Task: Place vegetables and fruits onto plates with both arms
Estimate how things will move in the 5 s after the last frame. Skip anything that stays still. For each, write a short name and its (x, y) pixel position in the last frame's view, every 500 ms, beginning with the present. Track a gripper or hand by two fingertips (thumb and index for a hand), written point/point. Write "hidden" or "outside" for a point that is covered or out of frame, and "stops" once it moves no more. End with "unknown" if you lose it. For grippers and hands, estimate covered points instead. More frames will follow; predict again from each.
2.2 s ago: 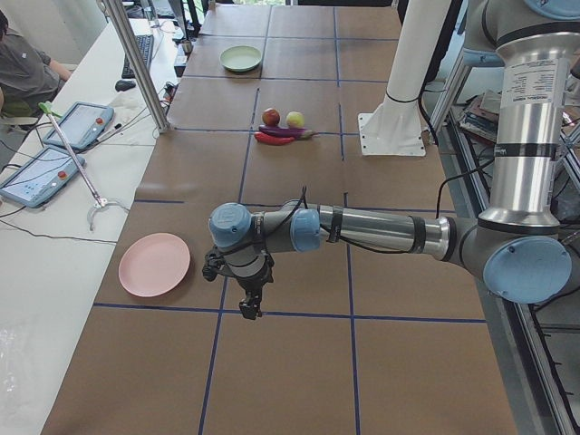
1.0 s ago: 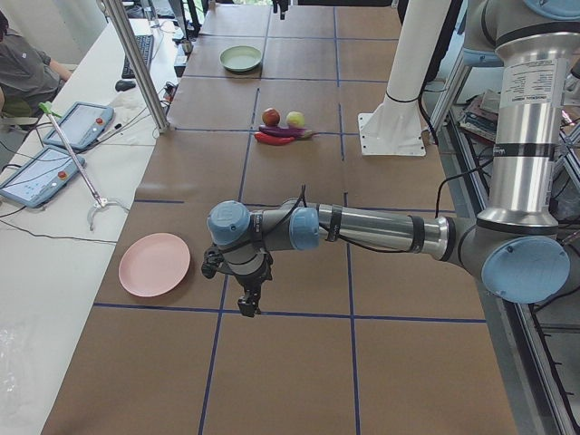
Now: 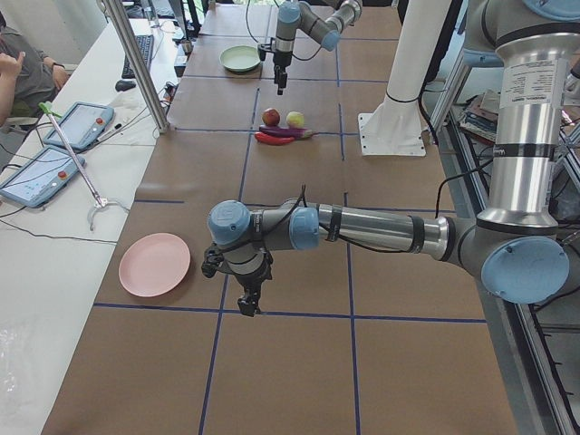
yellow-green peach: (295, 120) (295, 120) (295, 119) (294, 119) (291, 115) (272, 84) (253, 53) stops
human hand on the left: (23, 53)/(13, 56) (32, 61)/(22, 54) (35, 53)/(26, 44) (35, 36)/(27, 29) (35, 22)/(28, 15) (35, 22)/(28, 16) (49, 63)/(56, 69) (48, 81)/(55, 87) (47, 100)/(54, 105) (47, 105)/(53, 110) (47, 105)/(53, 110)
human hand on the right: (59, 85)/(64, 87) (41, 65)/(39, 67) (32, 48)/(27, 49) (30, 32)/(24, 32) (28, 19)/(21, 16) (29, 20)/(22, 16) (48, 56)/(42, 58) (56, 67)/(55, 68) (65, 77)/(68, 79) (67, 80)/(72, 82) (67, 80)/(72, 82)
robot's right gripper: (279, 95)/(276, 85) (284, 120)/(281, 107) (292, 124)/(289, 110) (296, 127)/(292, 113) (293, 122)/(290, 112) (274, 88)/(271, 79) (254, 53)/(249, 44) (247, 47)/(243, 41) (248, 51)/(246, 45) (249, 50)/(247, 43) (246, 35)/(245, 27)

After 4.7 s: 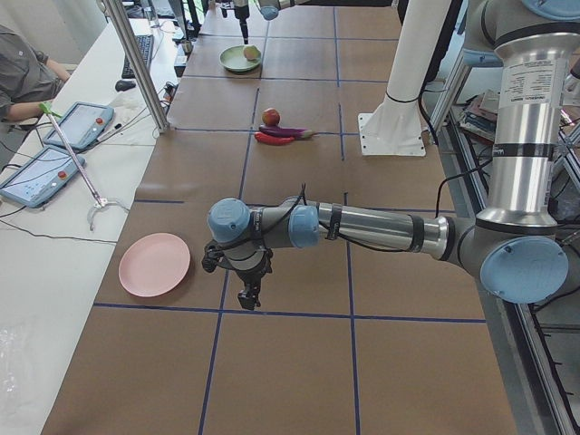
purple eggplant: (286, 132) (286, 132) hidden hidden hidden hidden (286, 132) (286, 132) (276, 133) (238, 135) (197, 176)
human hand on the left: (47, 105)/(53, 110) (47, 105)/(53, 110) (47, 105)/(53, 110) (47, 105)/(53, 110) (47, 105)/(53, 110) (47, 106)/(53, 110) (47, 106)/(53, 110) (48, 89)/(55, 94) (48, 68)/(56, 76) stops
human hand on the right: (67, 80)/(72, 82) (67, 80)/(72, 82) (67, 80)/(72, 82) (67, 80)/(72, 82) (67, 80)/(71, 82) (64, 83)/(68, 86) (61, 86)/(65, 89) (44, 74)/(42, 77) (26, 58)/(18, 60) stops
robot's left gripper: (257, 304)/(268, 274) (256, 303)/(267, 272) (247, 292)/(261, 263) (220, 252)/(239, 228) (250, 183)/(259, 162) (289, 150)/(293, 132) (296, 138)/(296, 123) (296, 139)/(296, 128) (292, 135)/(292, 130) (260, 132)/(259, 128) (197, 177)/(198, 172)
robot's right gripper: (247, 46)/(245, 38) (248, 27)/(247, 20) (263, 15)/(262, 8) (275, 14)/(274, 7) stops

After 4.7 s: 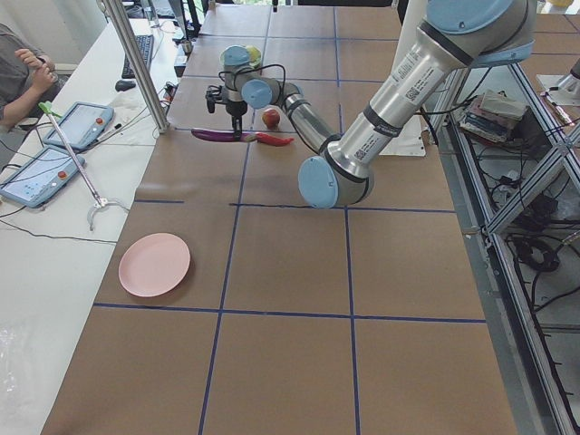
round red fruit: (271, 117) (271, 117) (271, 117) (271, 117) (271, 117) (271, 117) (271, 117) (271, 116) (269, 114) (262, 105) (255, 94)
purple eggplant: (223, 136) (180, 203) (152, 250) (150, 261) (148, 271) stops
human hand on the right: (25, 53)/(15, 53) (24, 57)/(15, 58) (27, 61)/(19, 64) (36, 69)/(33, 74) (43, 75)/(45, 82) (43, 72)/(46, 80) stops
robot's left gripper: (237, 141)/(236, 137) (176, 208)/(177, 203) (158, 263)/(163, 255) (147, 276)/(163, 254) (149, 271)/(164, 249) (159, 252)/(170, 229) (175, 232)/(183, 208) (178, 229)/(185, 205) (179, 230)/(186, 207) stops
robot's right gripper: (276, 14)/(275, 7) (276, 14)/(275, 7) (275, 15)/(274, 8) (274, 19)/(272, 12) (266, 44)/(265, 37) (261, 77)/(262, 68) (259, 102)/(261, 91) (267, 116)/(269, 103) (270, 123)/(272, 110) (269, 123)/(272, 111) (251, 100)/(255, 89)

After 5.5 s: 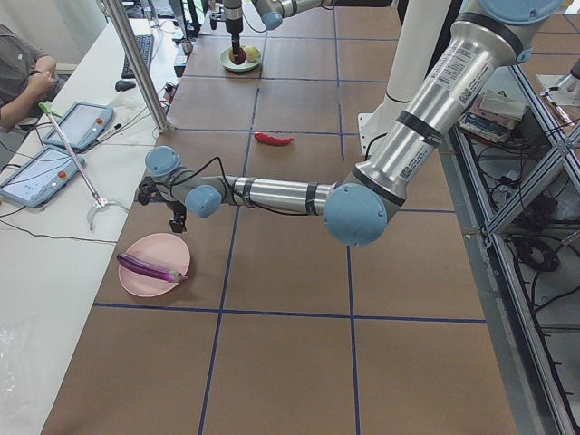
red chili pepper: (274, 140) (274, 140) (274, 140) (274, 140) (274, 140) (274, 140) (274, 139) (271, 138) (245, 140) (205, 181) (167, 223)
human hand on the left: (45, 73)/(53, 78) (45, 70)/(52, 76) (45, 68)/(51, 74) (43, 67)/(50, 72) (42, 66)/(49, 71) (43, 66)/(50, 72) (43, 67)/(50, 72) (43, 67)/(50, 73) (46, 69)/(53, 74) (46, 87)/(53, 92) (45, 105)/(52, 110)
human hand on the right: (42, 72)/(43, 78) (37, 59)/(33, 60) (34, 50)/(27, 47) (34, 49)/(28, 45) (34, 48)/(28, 44) (32, 49)/(24, 45) (32, 49)/(25, 45) (32, 49)/(25, 46) (30, 53)/(22, 53) (49, 66)/(47, 67) (67, 79)/(72, 81)
robot's left gripper: (184, 230)/(191, 207) (184, 229)/(191, 205) (185, 224)/(192, 201) (204, 201)/(207, 179) (237, 173)/(240, 154) (263, 149)/(266, 134) (276, 145)/(279, 133) (277, 144)/(278, 139) (251, 145)/(251, 141) (204, 178)/(204, 174) (172, 229)/(173, 224)
robot's right gripper: (238, 61)/(238, 52) (242, 59)/(240, 51) (240, 53)/(238, 45) (236, 30)/(236, 23) (261, 20)/(259, 13) (275, 18)/(274, 11) stops

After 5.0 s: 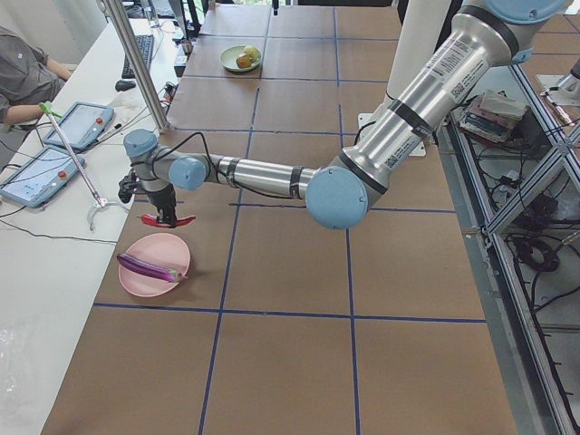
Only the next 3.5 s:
red chili pepper: (167, 221) (163, 249) (164, 256) (165, 260) stops
robot's left gripper: (173, 227)/(175, 221) (163, 251)/(165, 244) (157, 255)/(167, 232) (159, 270)/(173, 245) (210, 284)/(222, 256) (265, 303)/(271, 271) (278, 309)/(283, 276) (282, 322)/(287, 289)
robot's right gripper: (277, 17)/(275, 10) (277, 17)/(275, 10) (277, 16)/(276, 8) (279, 11)/(278, 4) (286, 7)/outside stops

